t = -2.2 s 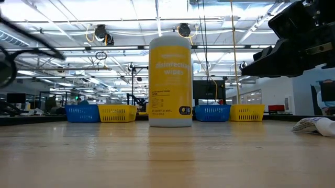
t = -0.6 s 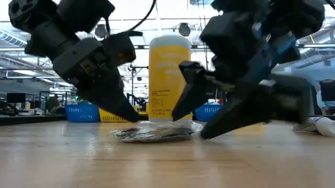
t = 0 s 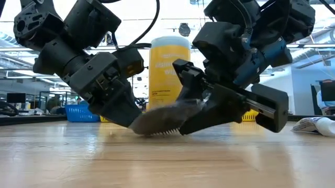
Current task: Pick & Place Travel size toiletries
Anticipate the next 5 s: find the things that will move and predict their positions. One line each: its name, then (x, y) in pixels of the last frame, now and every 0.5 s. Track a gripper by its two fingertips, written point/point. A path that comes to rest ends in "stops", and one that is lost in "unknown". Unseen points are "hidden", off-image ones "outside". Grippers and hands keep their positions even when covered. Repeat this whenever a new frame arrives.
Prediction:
clear plastic toiletry packet: (167, 118) (223, 94) (216, 83) (213, 94) (213, 100) (214, 103) (214, 105) (214, 108) stops
robot's left gripper: (144, 142)/(144, 142) (126, 107)/(126, 106) (126, 100)/(128, 101) (125, 102)/(127, 104) (125, 103)/(127, 105) (125, 103)/(127, 104) (127, 103)/(129, 104) (127, 103)/(129, 105) (127, 103)/(129, 105) (127, 106)/(129, 107) (137, 99)/(139, 99)
robot's right gripper: (187, 131)/(176, 121) (234, 101)/(230, 101) (222, 81)/(223, 81) (212, 93)/(214, 95) (210, 90)/(216, 94) (213, 85)/(215, 86) (213, 101)/(213, 101) (209, 84)/(209, 84) (252, 65)/(251, 66) outside/(297, 107) (307, 119)/(286, 114)

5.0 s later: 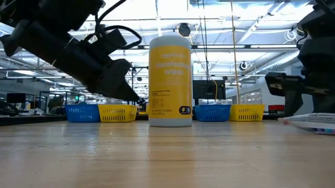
small white toothpaste tube: (316, 124) (320, 124) (305, 120) (268, 110) (205, 88) (173, 73) (171, 75) (151, 77) (76, 91) (75, 94) (83, 102)
robot's left gripper: (137, 99)/(139, 99) (143, 104)/(145, 104) (143, 104)/(145, 104) (165, 83)/(166, 83) (181, 81)/(183, 60) (177, 84)/(178, 56) (182, 84)/(183, 66) (179, 82)/(179, 80) (46, 112)/(45, 112) (83, 98)/(84, 98) (93, 107)/(94, 107)
robot's right gripper: (307, 119)/(286, 114) (283, 99)/(271, 98) outside/(308, 124) (290, 98)/(284, 98) (224, 98)/(220, 94) (199, 79)/(196, 75) (198, 79)/(195, 75) (202, 83)/(196, 76) (215, 48)/(210, 40) (222, 53)/(217, 48) (222, 54)/(217, 49)

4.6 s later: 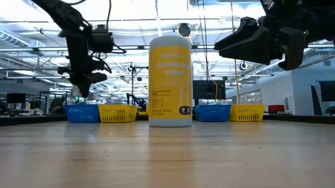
small white toothpaste tube: (80, 93) (84, 104) hidden hidden hidden hidden hidden hidden hidden hidden hidden
robot's left gripper: (85, 98)/(86, 98) (93, 109)/(93, 109) (84, 106)/(92, 107) (122, 71)/(127, 65) (130, 63)/(133, 55) (131, 65)/(136, 57) (132, 64)/(136, 56) (103, 68)/(103, 60) (89, 69)/(87, 63) (89, 69)/(87, 61) (83, 51)/(72, 42)
robot's right gripper: (222, 54)/(217, 48) (223, 56)/(218, 50) (231, 66)/(225, 62) (293, 41)/(277, 52) outside (275, 20)/(275, 20) (269, 50)/(269, 51) stops

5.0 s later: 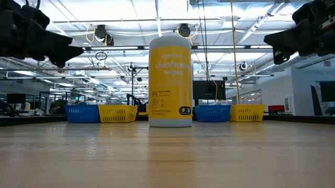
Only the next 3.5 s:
robot's left gripper: (83, 51)/(72, 42) (83, 51)/(71, 43) (80, 45)/(66, 40) (78, 47)/(78, 47) (78, 47)/(78, 46) stops
robot's right gripper: (269, 50)/(268, 50) (269, 49)/(268, 50) (269, 49)/(268, 50) (269, 49)/(268, 49) (269, 49)/(268, 49) (269, 49)/(268, 49) (269, 52)/(269, 52) (266, 58)/(266, 58)

